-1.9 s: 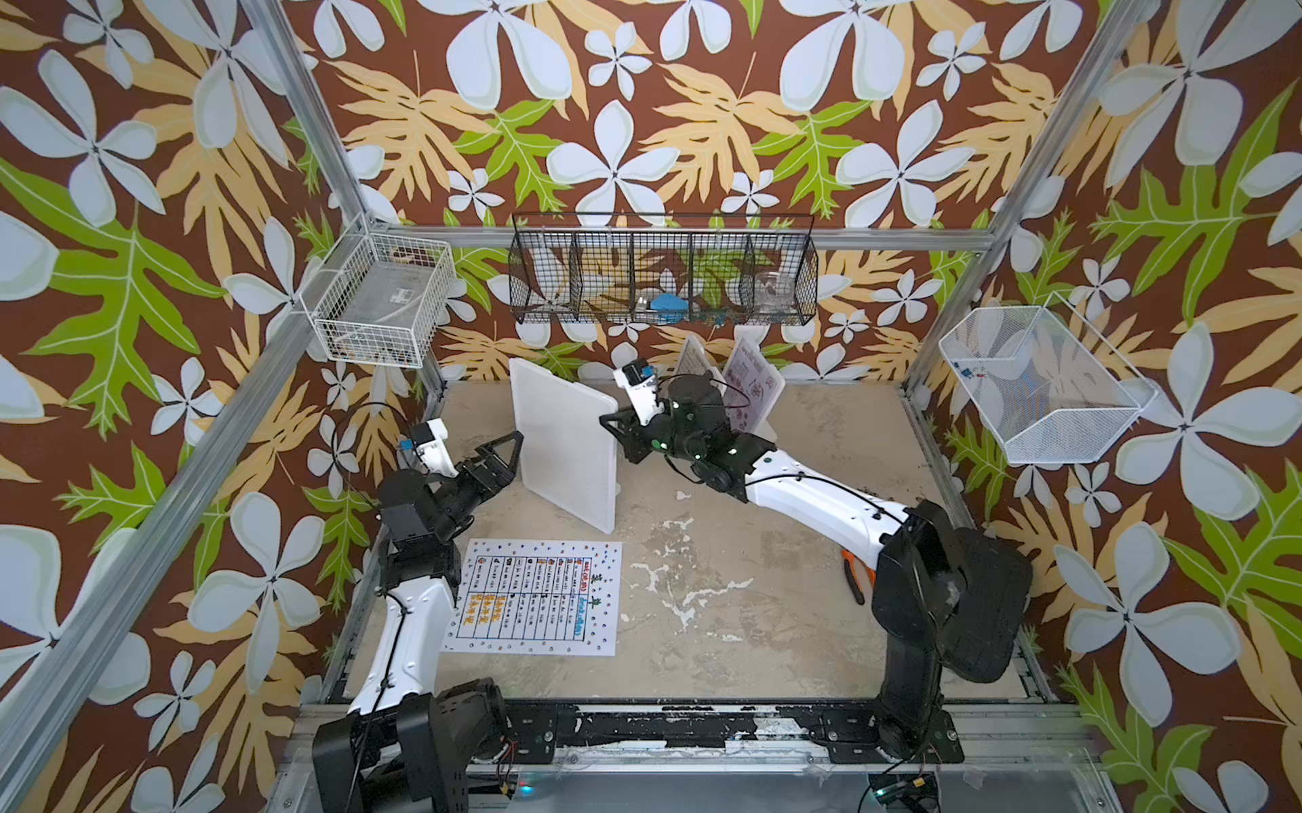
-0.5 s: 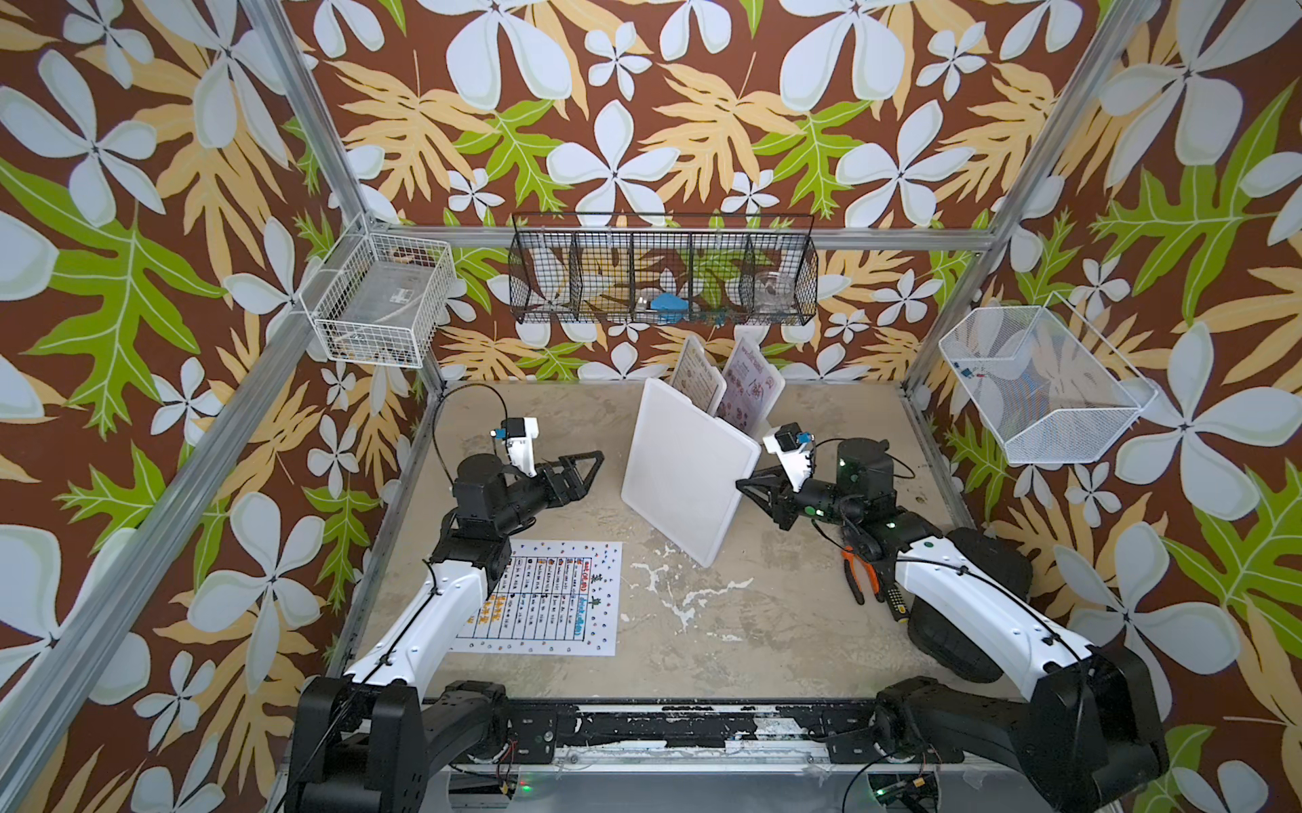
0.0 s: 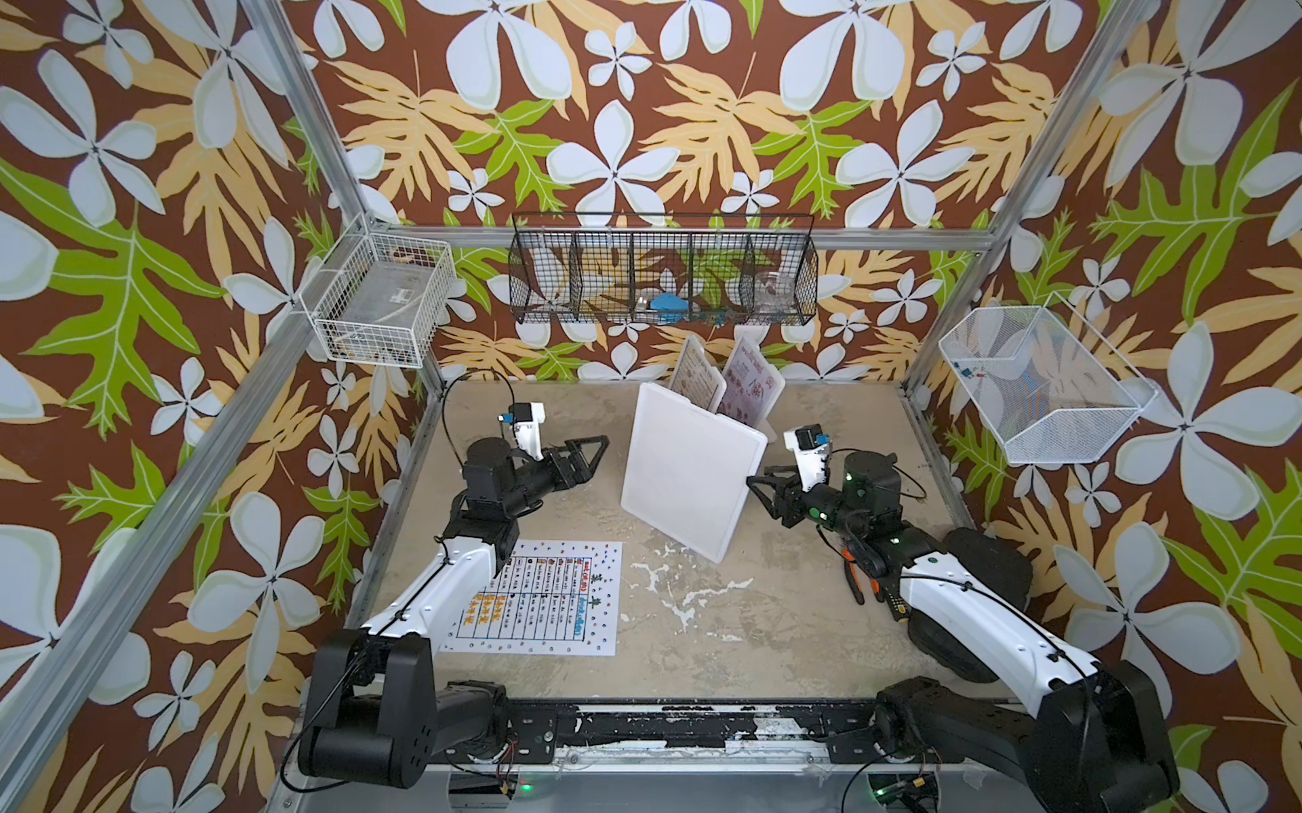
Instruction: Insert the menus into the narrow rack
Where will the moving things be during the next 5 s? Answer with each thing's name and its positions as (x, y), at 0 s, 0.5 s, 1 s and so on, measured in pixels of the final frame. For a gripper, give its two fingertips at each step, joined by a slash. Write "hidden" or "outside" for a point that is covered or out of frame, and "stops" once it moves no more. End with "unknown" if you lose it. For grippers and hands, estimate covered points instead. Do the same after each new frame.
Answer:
dotted handwritten menu: (535, 596) (535, 596) (535, 596) (535, 596) (535, 596) (535, 596) (535, 596) (535, 596) (535, 596) (549, 597) (571, 601)
robot's left gripper: (579, 448)/(607, 441) (597, 458)/(627, 456) (615, 459)/(641, 458) (626, 463)/(640, 461) (618, 459)/(635, 456) (534, 495)/(581, 477) (430, 551)/(466, 509) (430, 577)/(458, 535) (444, 590)/(467, 547) (447, 590)/(468, 547) (482, 593)/(501, 551)
robot's right gripper: (749, 479)/(765, 471) (762, 482)/(797, 474) (754, 490)/(787, 484) (749, 478)/(778, 474) (756, 473)/(791, 471) (754, 508)/(791, 509) (660, 593)/(699, 577) (619, 595)/(656, 579) (620, 597)/(657, 582) (622, 595)/(659, 581) (648, 590)/(686, 587)

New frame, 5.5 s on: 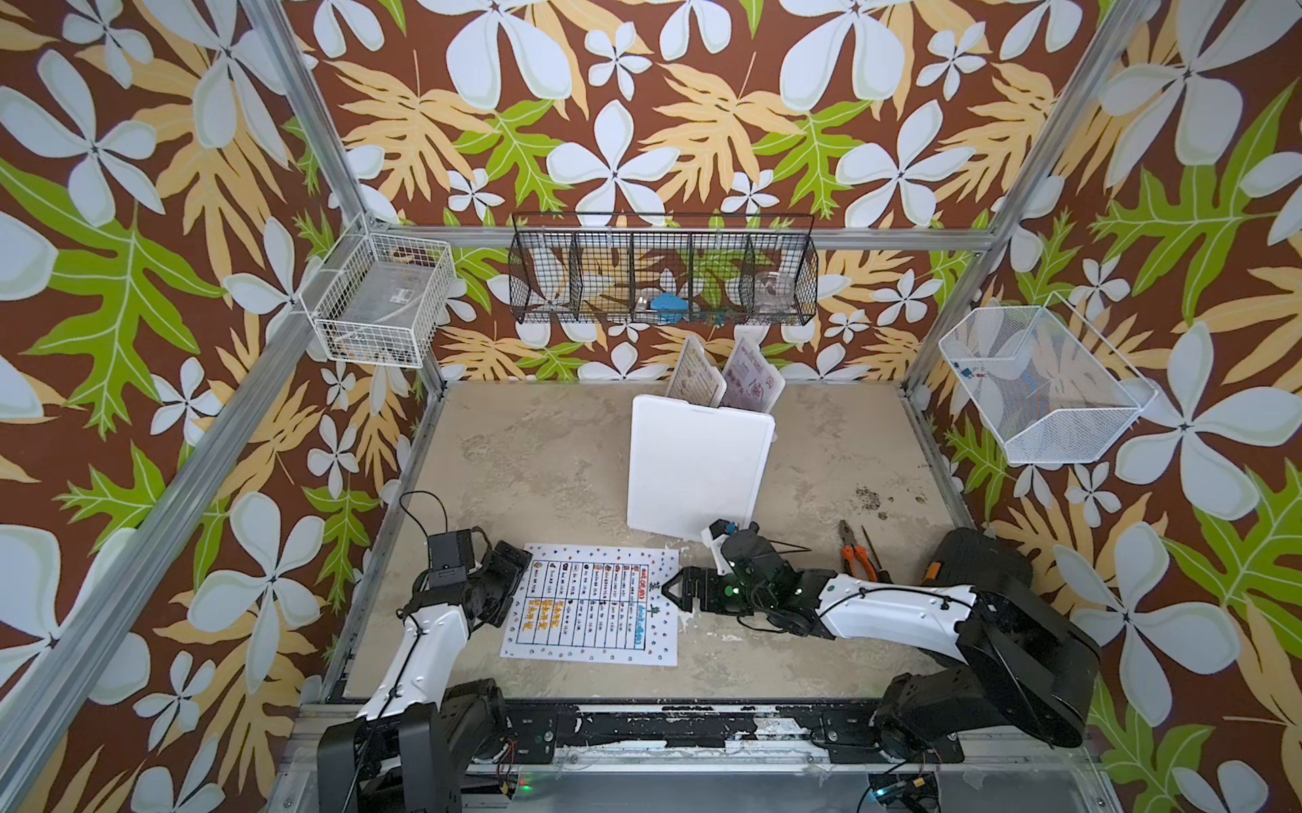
dotted handwritten menu: (594, 604) (597, 604) (600, 604) (602, 603) (604, 601) (607, 593) (612, 581) (662, 504) (687, 475) (696, 478) (689, 486)
robot's left gripper: (513, 602)/(532, 560) (517, 604)/(536, 562) (519, 606)/(538, 564) (521, 607)/(540, 566) (521, 608)/(540, 566) (521, 608)/(540, 566) (503, 584)/(529, 539) (501, 457)/(534, 432) (547, 404)/(581, 406) (629, 414)/(654, 456) (668, 444)/(684, 486)
robot's right gripper: (665, 590)/(702, 594) (672, 597)/(703, 607) (659, 592)/(688, 605) (657, 595)/(681, 610) (658, 585)/(673, 596) (666, 594)/(669, 595) (670, 577)/(671, 578) (721, 515)/(722, 514) (752, 481)/(753, 480) (765, 465)/(766, 464) (750, 479)/(751, 478)

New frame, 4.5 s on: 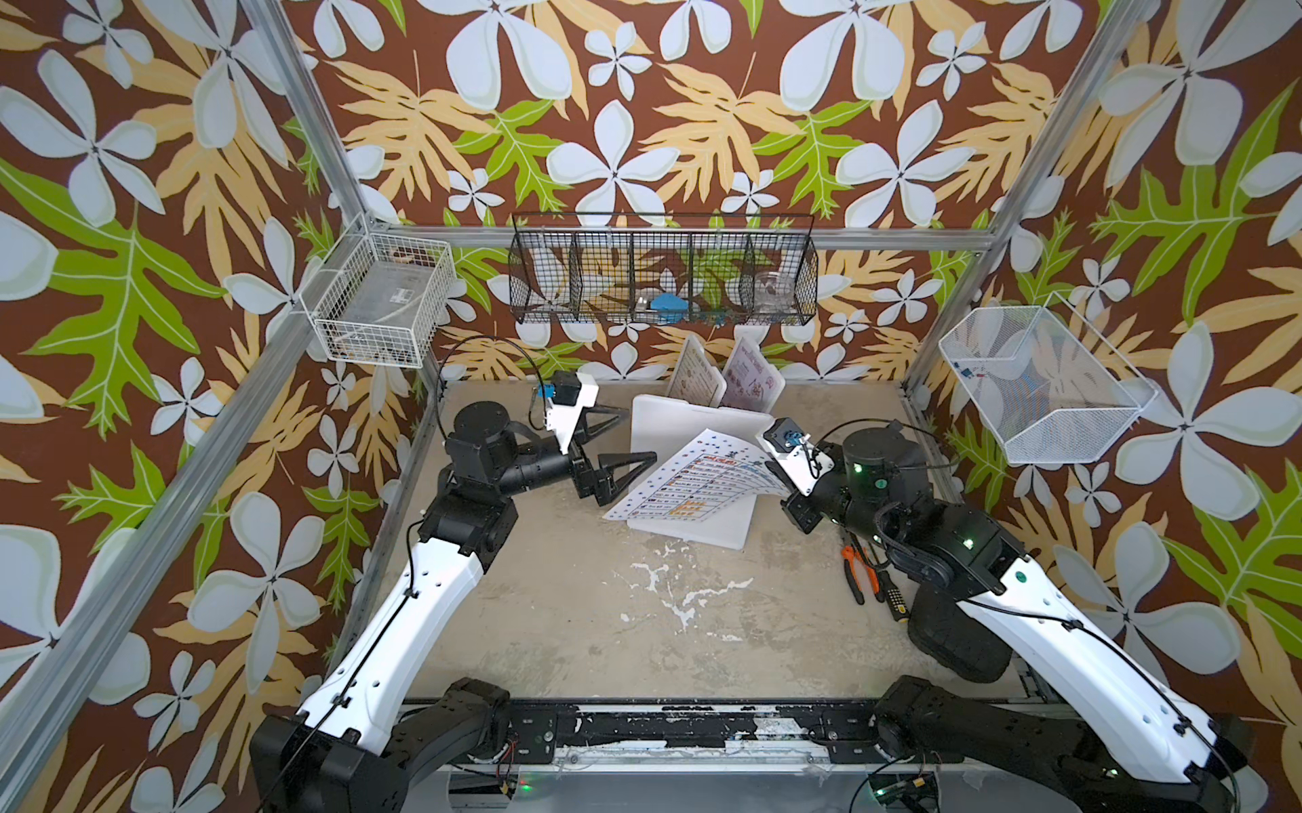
dotted handwritten menu: (696, 478) (689, 486) (693, 490) (691, 503) (699, 491) (702, 457) (696, 439) (696, 445) (700, 445) (701, 438) (707, 423)
robot's left gripper: (629, 414)/(654, 456) (668, 444)/(684, 486) (676, 464)/(684, 484) (676, 474)/(677, 477) (673, 468)/(674, 469) (672, 432)/(673, 434) (660, 423)/(661, 425) (650, 425)/(651, 427) (646, 415)/(647, 417) (646, 414)/(647, 416) (646, 408)/(662, 439)
robot's right gripper: (765, 465)/(766, 464) (750, 479)/(751, 478) (754, 482)/(755, 481) (753, 485)/(754, 484) (763, 490)/(799, 447) (777, 474)/(798, 441) (766, 468)/(768, 433) (745, 472)/(740, 441) (753, 478)/(747, 457) (747, 468)/(745, 459) (762, 453)/(762, 452)

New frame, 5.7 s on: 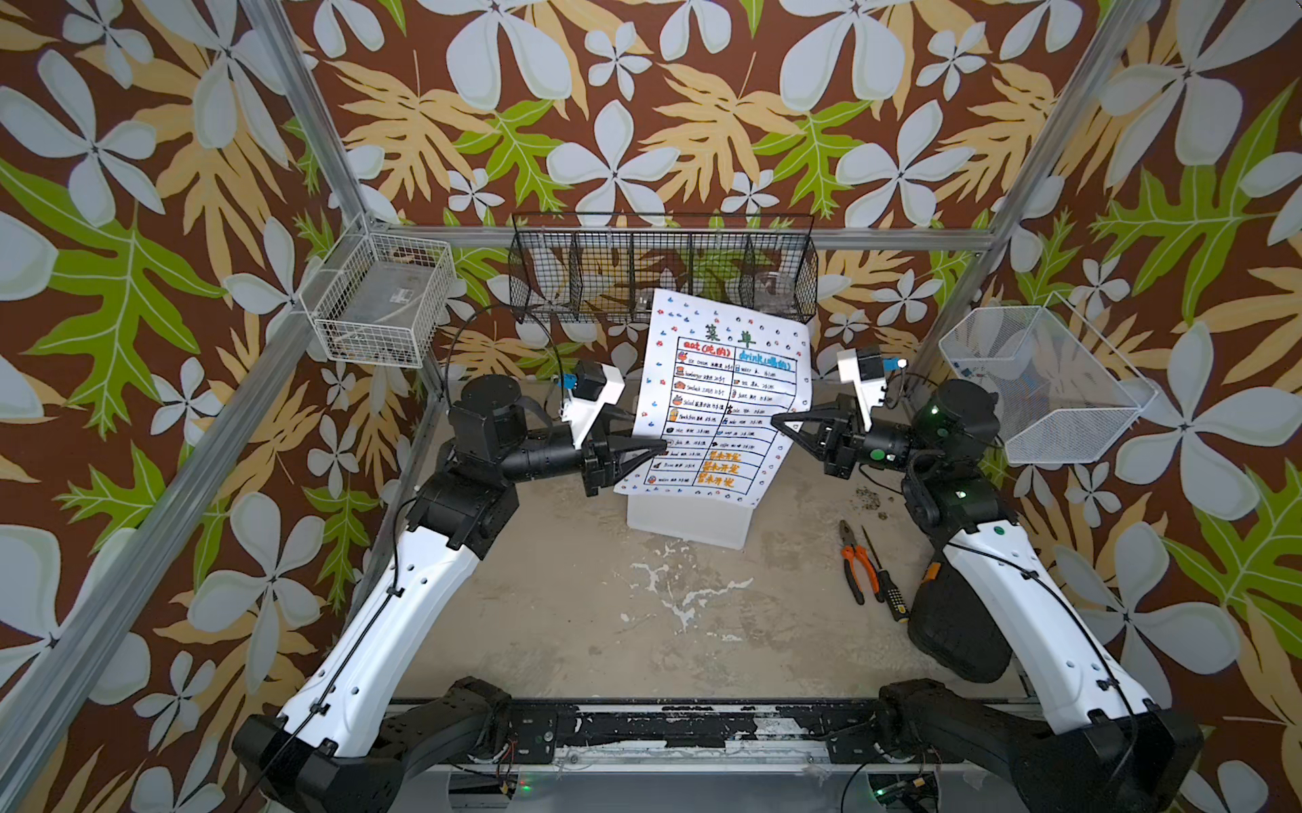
dotted handwritten menu: (716, 402) (713, 450) (713, 472) (715, 477) (716, 476) (718, 469) (724, 459) (729, 439) (737, 414) (743, 392) (746, 372)
robot's left gripper: (657, 425)/(665, 445) (657, 458)/(675, 476) (643, 474)/(670, 492) (642, 481)/(669, 492) (645, 489)/(672, 496) (660, 488)/(672, 493) (662, 480)/(672, 486) (666, 462)/(674, 470) (670, 446)/(677, 452) (672, 441)/(679, 447) (673, 422)/(681, 428)
robot's right gripper: (772, 419)/(773, 418) (755, 467)/(755, 467) (752, 491)/(752, 491) (752, 490)/(752, 490) (752, 487)/(752, 487) (754, 483)/(754, 483) (758, 481)/(758, 481) (762, 459)/(762, 459) (765, 438)/(765, 437) (771, 422)/(771, 422) (773, 404)/(773, 403)

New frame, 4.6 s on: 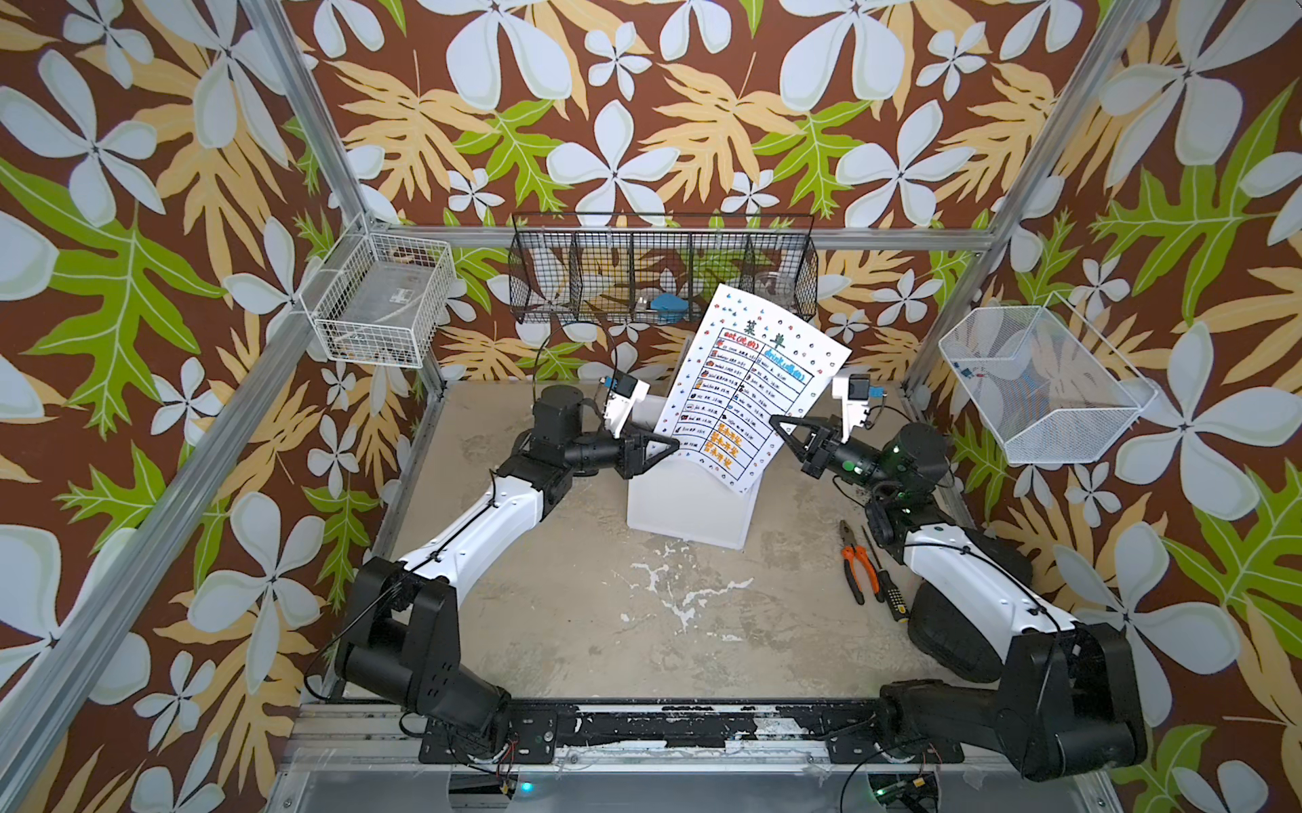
dotted handwritten menu: (745, 388) (746, 368) (747, 343) (747, 320) (747, 294) (738, 283) (736, 276) (732, 278) (730, 283) (732, 289) (732, 294)
robot's left gripper: (672, 439)/(679, 445) (672, 420)/(680, 426) (664, 407)/(673, 413) (661, 387)/(670, 393) (663, 361)/(672, 367) (649, 344)/(657, 349) stops
robot's right gripper: (771, 418)/(772, 418) (774, 400)/(775, 399) (778, 381)/(778, 380) (780, 362)/(780, 362) (775, 339)/(775, 339) (768, 324)/(768, 324) (764, 319)/(764, 319) (761, 322)/(761, 322) (761, 326)/(761, 326) stops

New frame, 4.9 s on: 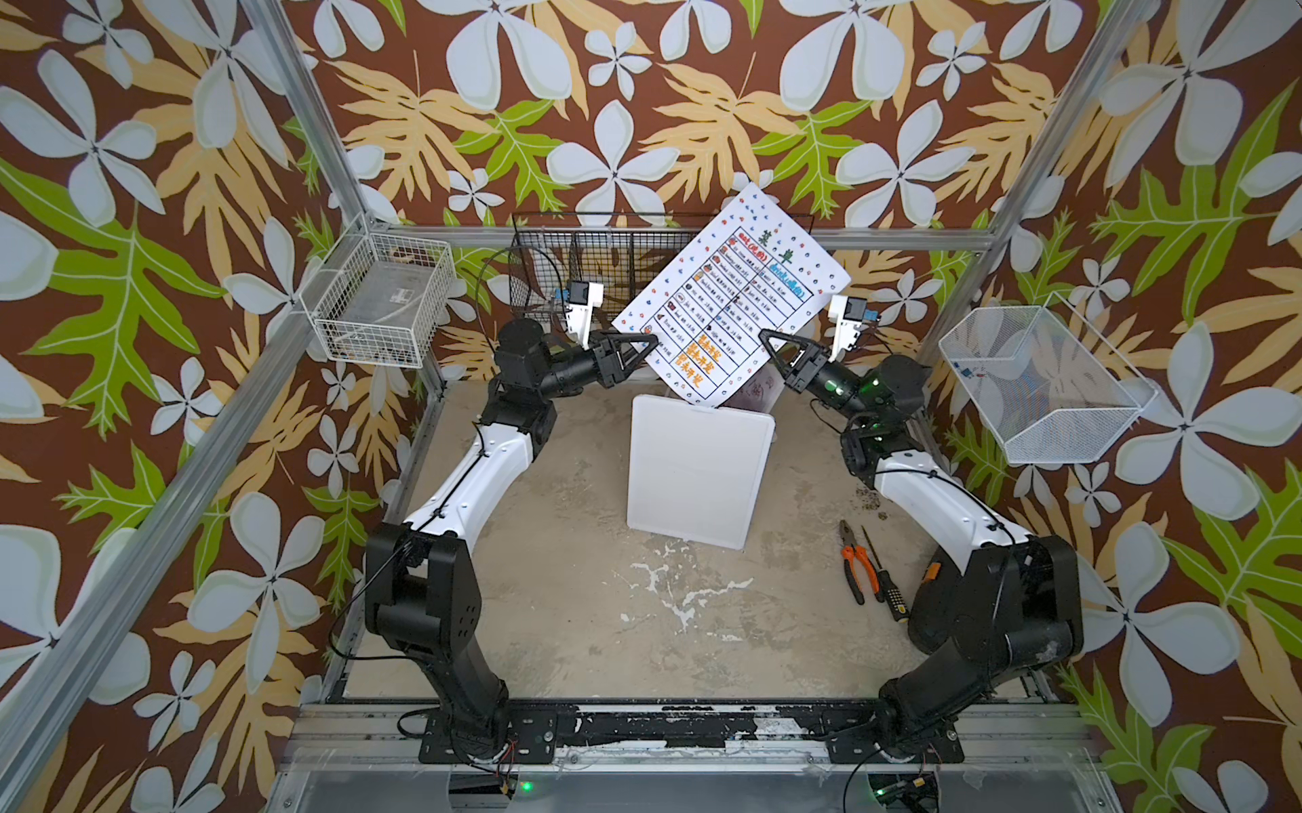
dotted handwritten menu: (732, 295) (731, 289) (730, 289) (728, 291) (732, 295) (738, 301) (745, 309) (747, 312) (743, 316) stops
robot's right gripper: (761, 333)/(762, 333) (759, 326)/(760, 326) (758, 326)/(758, 325) (755, 327)/(755, 327) (757, 334)/(758, 334) (763, 344)/(763, 344) (768, 354)/(768, 353) stops

